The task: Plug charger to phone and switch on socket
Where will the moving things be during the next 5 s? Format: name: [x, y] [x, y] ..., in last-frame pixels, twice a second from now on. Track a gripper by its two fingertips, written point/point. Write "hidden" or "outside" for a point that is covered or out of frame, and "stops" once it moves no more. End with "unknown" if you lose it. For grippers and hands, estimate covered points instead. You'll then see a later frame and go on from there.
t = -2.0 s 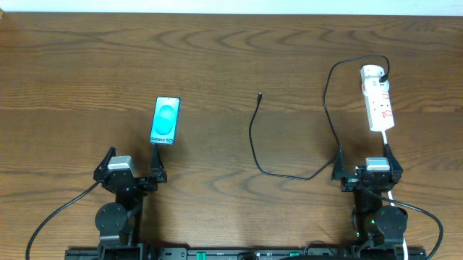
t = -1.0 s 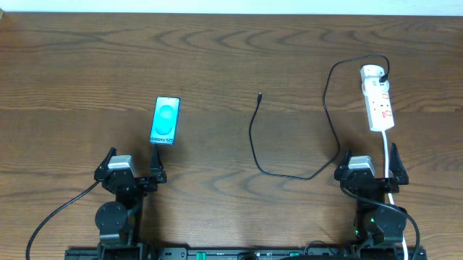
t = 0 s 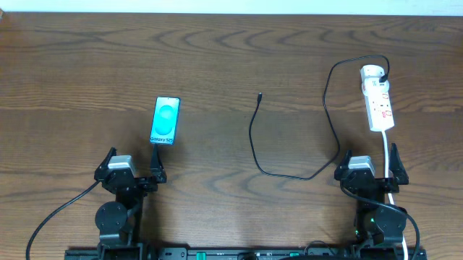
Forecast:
robot's left gripper: [118, 149]/[156, 146] [118, 149]/[156, 146] [118, 149]/[156, 146] [122, 152]/[159, 149] [125, 139]/[162, 139] [127, 121]/[166, 122] [136, 116]/[171, 114] [140, 115]/[173, 117] [145, 115]/[176, 117] [148, 116]/[179, 119] [153, 118]/[181, 121]
robot's right gripper: [350, 150]/[391, 145] [350, 150]/[391, 145] [350, 150]/[391, 145] [332, 151]/[372, 140] [332, 146]/[377, 134] [321, 121]/[360, 103] [313, 120]/[347, 102] [310, 121]/[343, 104] stops

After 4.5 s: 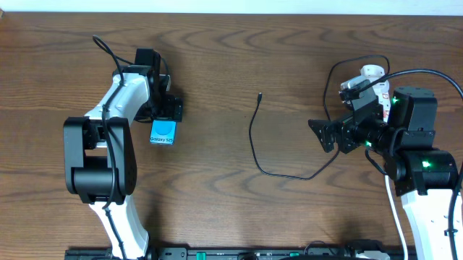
blue Galaxy phone: [165, 121] [165, 121] [165, 121] [165, 121] [164, 119] [165, 120] [174, 125] [198, 121] [219, 110] [217, 121] [216, 127]
robot's left gripper: [148, 116]/[179, 119] [153, 118]/[181, 121] [156, 119]/[178, 121] [156, 120]/[177, 121] [157, 117]/[173, 116] [156, 118]/[174, 117] [167, 127]/[183, 118] [199, 130]/[207, 113] [221, 119]/[224, 98] [215, 132]/[221, 114] [211, 136]/[218, 118]
robot's right gripper: [310, 121]/[343, 104] [310, 121]/[343, 103] [310, 121]/[343, 104] [310, 121]/[343, 104] [310, 121]/[343, 104] [310, 121]/[343, 103] [308, 116]/[340, 105] [307, 106]/[334, 108] [305, 104]/[334, 109] [273, 98]/[292, 103] [228, 118]/[239, 121]

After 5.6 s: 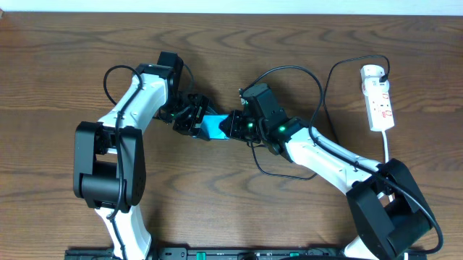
blue Galaxy phone: [218, 127] [218, 134] [254, 106] [265, 84] [267, 69] [258, 65] [251, 67] [245, 66] [243, 60] [239, 61] [234, 58]
robot's left gripper: [211, 136]/[217, 118] [214, 125]/[215, 123] [224, 107]/[225, 106] [238, 93]/[238, 92] [238, 88]/[239, 84] [236, 74]/[238, 65] [234, 70]/[235, 60] [233, 53]/[233, 50] [234, 48]/[235, 46] [232, 48]/[232, 46] [226, 46]/[227, 44]
robot's right gripper: [221, 126]/[223, 126] [220, 129]/[220, 129] [257, 103]/[257, 103] [273, 80]/[273, 80] [267, 67]/[267, 67] [262, 65]/[262, 65] [253, 69]/[253, 69] [244, 74]/[244, 74] [242, 77]/[242, 77] [236, 82]/[236, 82] [231, 82]/[231, 82]

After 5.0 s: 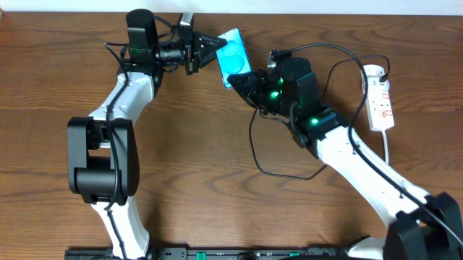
blue Galaxy phone: [234, 58] [234, 56] [236, 56] [231, 56] [231, 54] [221, 49] [213, 49] [228, 61] [234, 66] [237, 70] [240, 74]
robot's left gripper: [226, 46]/[227, 44] [231, 54]/[232, 48] [238, 61]/[238, 54] [239, 53]/[239, 48] [239, 48]/[239, 46] [229, 40]/[229, 40] [216, 41]/[216, 40] [232, 52]/[232, 51] [239, 57]/[239, 56] [248, 62]/[248, 61] [250, 69]/[251, 67]
robot's right gripper: [231, 82]/[231, 82] [234, 81]/[234, 81] [235, 80]/[235, 80] [224, 82]/[224, 82] [223, 81]/[223, 82] [228, 90]/[233, 98] [243, 83]/[251, 89] [241, 78]/[248, 83] [244, 74]/[250, 78] [233, 84]/[235, 85] [236, 91]/[237, 92]

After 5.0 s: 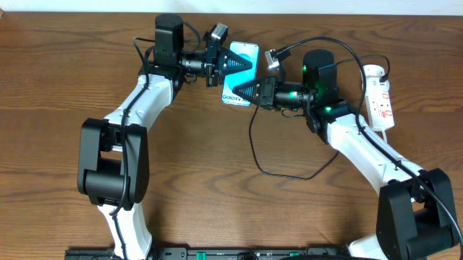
blue Galaxy phone: [240, 74] [243, 77] [228, 69] [194, 56] [181, 56] [190, 57] [195, 64] [195, 65] [196, 66] stops
robot's left gripper: [250, 69]/[251, 67] [253, 71]/[253, 70] [241, 62]/[241, 61] [188, 65]/[189, 64] [184, 59]/[185, 58] [194, 52]/[194, 51] [197, 58]/[197, 57] [198, 59]/[198, 58] stops
robot's right gripper: [236, 91]/[237, 92] [239, 96]/[240, 96] [256, 80]/[262, 88] [260, 100]/[272, 109] [259, 97]/[271, 101] [251, 96]/[259, 98] [254, 102]/[261, 103] [256, 101]/[258, 102] [257, 109]/[257, 109] [261, 117]/[261, 117] [261, 123]/[262, 123]

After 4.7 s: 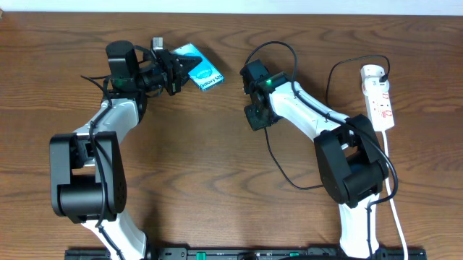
black charger cable: [323, 123] [321, 123] [318, 124] [313, 123] [308, 121] [303, 119] stops
robot's right gripper: [262, 121]/[262, 121] [260, 124]/[261, 123] [251, 126]/[251, 126] [236, 119]/[236, 119] [223, 110]/[223, 110] [220, 112]/[220, 112] stops

